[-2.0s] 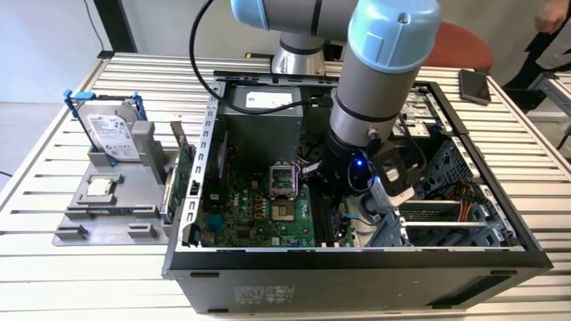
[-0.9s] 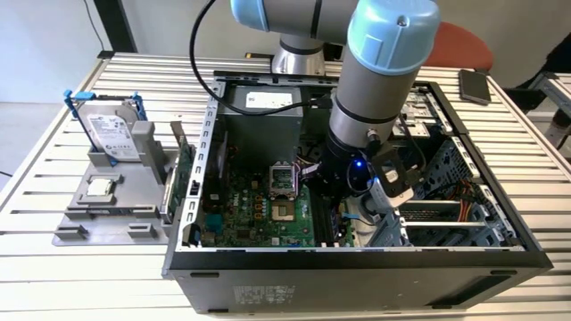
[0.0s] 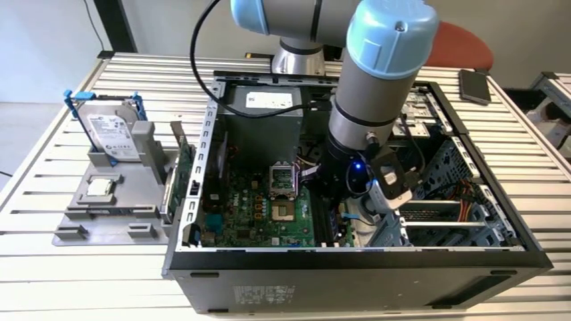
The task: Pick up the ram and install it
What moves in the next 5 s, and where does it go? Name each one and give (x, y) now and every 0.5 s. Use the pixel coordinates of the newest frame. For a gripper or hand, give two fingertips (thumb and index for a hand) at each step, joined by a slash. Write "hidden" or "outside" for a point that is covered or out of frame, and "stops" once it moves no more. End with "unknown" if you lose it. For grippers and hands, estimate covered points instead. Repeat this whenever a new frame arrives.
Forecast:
gripper: (332, 207)/(332, 207) (332, 207)/(332, 207) (358, 203)/(309, 203) (361, 196)/(310, 195) (365, 188)/(313, 187) (367, 184)/(313, 183) (339, 189)/(339, 189) stops

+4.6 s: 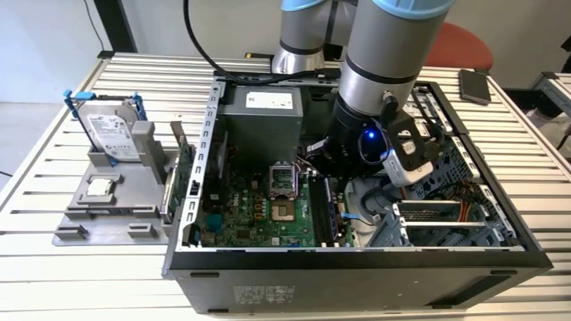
bystander's hand: outside outside outside (558, 49)/(564, 57) (552, 46)/(558, 54) (542, 42)/(548, 49) (532, 37)/(538, 44) (525, 35)/(532, 41) outside outside (542, 42)/(548, 49)

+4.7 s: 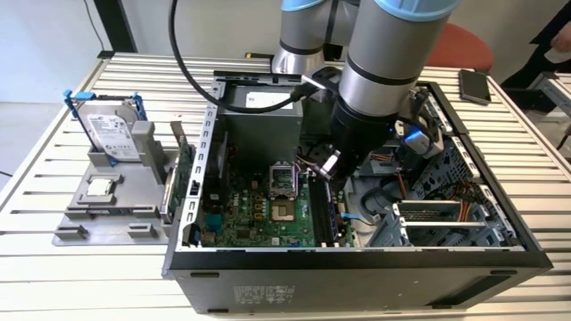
bystander's hand: (552, 44)/(558, 51) (534, 41)/(541, 48) (524, 39)/(531, 46) (519, 38)/(525, 45) (527, 41)/(533, 48) (527, 37)/(533, 43) (512, 21)/(519, 24) outside outside outside outside

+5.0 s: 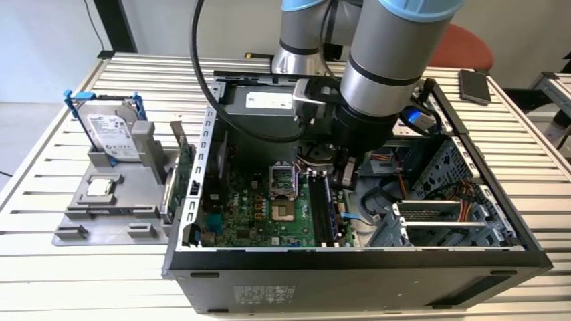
gripper: (336, 186)/(336, 186) (336, 186)/(336, 186) (335, 187)/(335, 187) (335, 186)/(335, 186) (335, 186)/(335, 186) (336, 186)/(336, 186) (336, 187)/(336, 187) (337, 190)/(337, 190) (336, 193)/(336, 193) (335, 197)/(335, 197) (334, 198)/(334, 198)

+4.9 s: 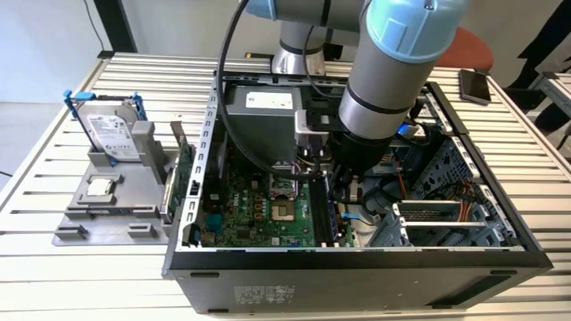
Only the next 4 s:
gripper: (334, 198)/(334, 198) (333, 200)/(333, 200) (332, 203)/(332, 203) (334, 199)/(334, 199) (336, 191)/(336, 191) (339, 183)/(339, 183) (343, 174)/(343, 174) (346, 165)/(346, 165) (347, 163)/(347, 163)

